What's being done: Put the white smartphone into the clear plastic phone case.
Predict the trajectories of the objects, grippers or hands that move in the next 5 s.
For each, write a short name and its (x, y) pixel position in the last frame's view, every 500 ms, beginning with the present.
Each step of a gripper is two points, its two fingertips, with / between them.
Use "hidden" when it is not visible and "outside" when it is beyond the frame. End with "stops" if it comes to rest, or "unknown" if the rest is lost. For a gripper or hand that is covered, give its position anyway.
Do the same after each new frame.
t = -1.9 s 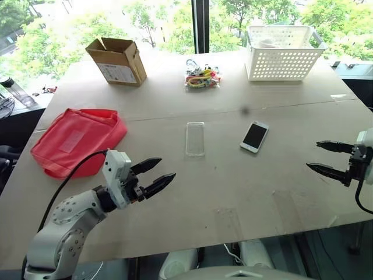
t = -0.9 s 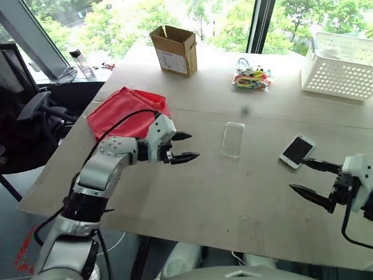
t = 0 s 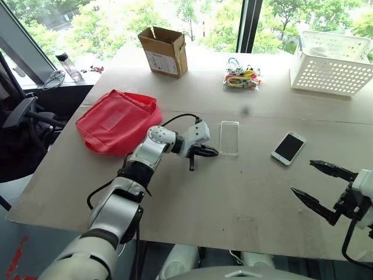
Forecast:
clear plastic phone case: (229, 138) (234, 139) (227, 135) (229, 141) (234, 144) (227, 141) (233, 154) (233, 166) (233, 166) (228, 165) (228, 166)
left gripper: (218, 152)/(219, 154) (226, 142)/(229, 159) (229, 148)/(230, 154) (240, 155)/(242, 157) (230, 138)/(228, 154) (223, 143)/(222, 150) (232, 161)/(233, 164) (231, 165)/(233, 180) (221, 129)/(233, 155) (219, 117)/(233, 142) (221, 116)/(235, 141)
right gripper: (309, 162)/(290, 187) (306, 161)/(290, 187) (309, 137)/(301, 168) (306, 128)/(301, 159) (301, 137)/(295, 168) (297, 150)/(291, 180) (290, 156)/(282, 183) (289, 148)/(270, 164) (288, 132)/(263, 135) (293, 136)/(269, 137) (290, 134)/(272, 134)

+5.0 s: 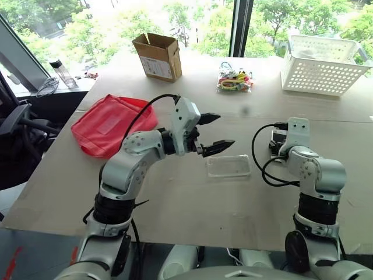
white smartphone: (282, 145) (281, 135) (250, 150) (232, 162) stops
left gripper: (221, 116)/(235, 141) (200, 124)/(212, 149) (183, 136)/(194, 161) (172, 145)/(184, 170) (171, 147)/(183, 172) (171, 148)/(182, 174) (171, 148)/(182, 174) (169, 150)/(181, 176) stops
right gripper: (290, 134)/(272, 134) (291, 128)/(275, 140) (251, 141)/(248, 159) (226, 152)/(233, 172) (225, 154)/(231, 174) (224, 154)/(230, 174) (224, 155)/(230, 175) (228, 153)/(231, 169) (219, 157)/(221, 165) (214, 159)/(214, 162) (215, 165)/(215, 168)

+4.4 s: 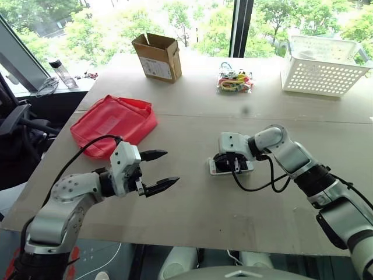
left gripper: (168, 152)/(180, 177) (169, 153)/(181, 178) (170, 153)/(182, 178) (171, 153)/(182, 178) (178, 156)/(187, 174) (186, 158)/(191, 169) (195, 160)/(196, 163) (199, 162)/(200, 165) (204, 164)/(205, 167) (207, 165)/(208, 167) (208, 163)/(209, 166)
right gripper: (213, 158)/(214, 161) (214, 164)/(215, 167) (215, 169)/(216, 173) (215, 176)/(216, 179) (226, 163)/(227, 167) (237, 150)/(237, 154) (246, 145)/(246, 149) (243, 151)/(243, 155) (239, 157)/(239, 161) (244, 160)/(245, 163) (254, 159)/(255, 162)

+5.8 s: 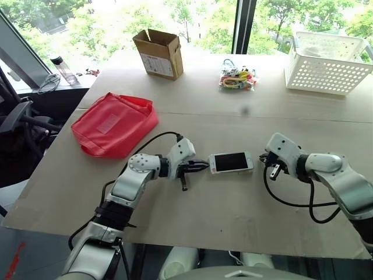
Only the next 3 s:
left gripper: (209, 163)/(209, 166) (202, 159)/(203, 161) (205, 157)/(206, 159) (223, 162)/(224, 164) (224, 163)/(224, 166) (223, 163)/(224, 165) (220, 157)/(221, 159)
right gripper: (259, 156)/(259, 159) (261, 152)/(261, 155) (260, 151)/(261, 153) (245, 152)/(246, 155) (246, 159)/(246, 162) (244, 163)/(245, 165) (236, 155)/(237, 157)

